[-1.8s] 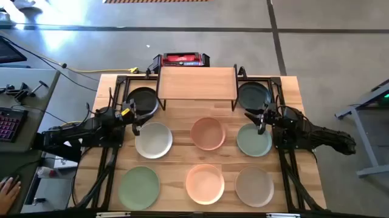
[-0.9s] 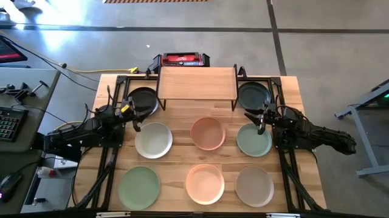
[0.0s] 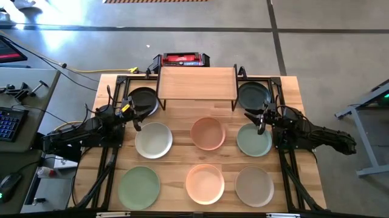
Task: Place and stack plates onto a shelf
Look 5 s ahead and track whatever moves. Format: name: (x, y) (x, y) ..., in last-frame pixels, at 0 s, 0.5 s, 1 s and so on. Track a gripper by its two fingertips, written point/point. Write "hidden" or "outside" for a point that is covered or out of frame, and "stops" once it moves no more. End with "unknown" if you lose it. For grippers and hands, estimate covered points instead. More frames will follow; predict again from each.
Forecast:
robot's left gripper: (152, 106)/(153, 110) (151, 105)/(153, 109) (151, 105)/(152, 108) (148, 99)/(149, 102) (146, 96)/(147, 98) (133, 84)/(134, 86) (126, 72)/(128, 75) (134, 66)/(137, 69) (138, 72)/(142, 75) (141, 76)/(144, 79) (141, 78)/(145, 82)
robot's right gripper: (244, 114)/(245, 110) (244, 114)/(245, 110) (244, 114)/(245, 110) (244, 114)/(245, 110) (245, 112)/(246, 108) (257, 96)/(258, 93) (260, 92)/(262, 88) (258, 97)/(260, 93) (254, 108)/(255, 104) (251, 112)/(252, 107) (250, 113)/(251, 109)

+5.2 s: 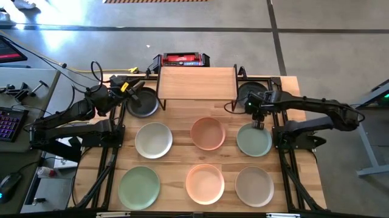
robot's right gripper: (254, 116)/(254, 112) (251, 113)/(252, 109) (250, 113)/(250, 109) (249, 114)/(249, 110) (248, 112)/(249, 109) (249, 111)/(250, 109) (250, 111)/(250, 111) (254, 111)/(254, 111) (252, 108)/(252, 108) (255, 113)/(255, 112) (251, 116)/(252, 112)

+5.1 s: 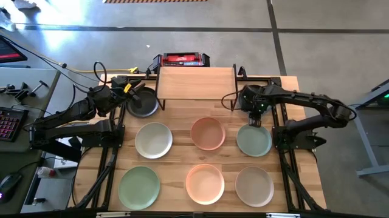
robot's right gripper: (251, 117)/(251, 113) (250, 116)/(251, 112) (249, 114)/(250, 110) (254, 116)/(255, 112) (259, 113)/(260, 109) (259, 103)/(263, 100) (260, 88)/(265, 88) (246, 80)/(250, 81) (250, 56)/(254, 57) (258, 46)/(263, 43) (248, 66)/(251, 62)

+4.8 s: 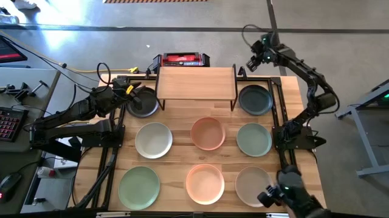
robot's right gripper: (251, 59)/(255, 55) (249, 66)/(252, 62) (249, 48)/(253, 44) (252, 59)/(255, 55) (251, 74)/(252, 70) (257, 83)/(257, 79) (257, 83)/(257, 79) (259, 76)/(260, 73) (258, 80)/(259, 77) (257, 74)/(258, 70) (246, 56)/(250, 53)

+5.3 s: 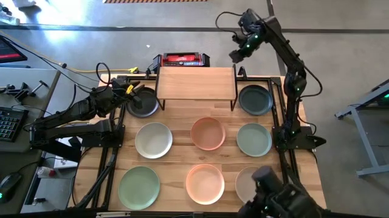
robot's right gripper: (233, 62)/(237, 60) (217, 82)/(220, 79) (210, 101)/(213, 96) (226, 114)/(229, 110) (244, 119)/(248, 115) (244, 120)/(248, 116) (245, 117)/(248, 113) (249, 117)/(253, 113) (250, 116)/(253, 113) (252, 115)/(252, 115) (253, 114)/(253, 114)

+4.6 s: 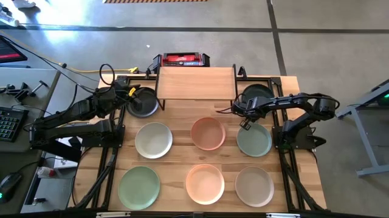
dark teal plate: (258, 99) (262, 101) (263, 101) (265, 98) (265, 88) (262, 73) (250, 56) (222, 61) (214, 76) (215, 78) (214, 81)
robot's right gripper: (252, 115)/(252, 115) (252, 114)/(252, 114) (253, 111)/(253, 111) (256, 109)/(256, 109) (261, 107)/(261, 107) (254, 95)/(254, 95) (241, 74)/(241, 74) (222, 79)/(222, 79) (217, 93)/(217, 93) (218, 95)/(218, 95) (217, 97)/(217, 97)

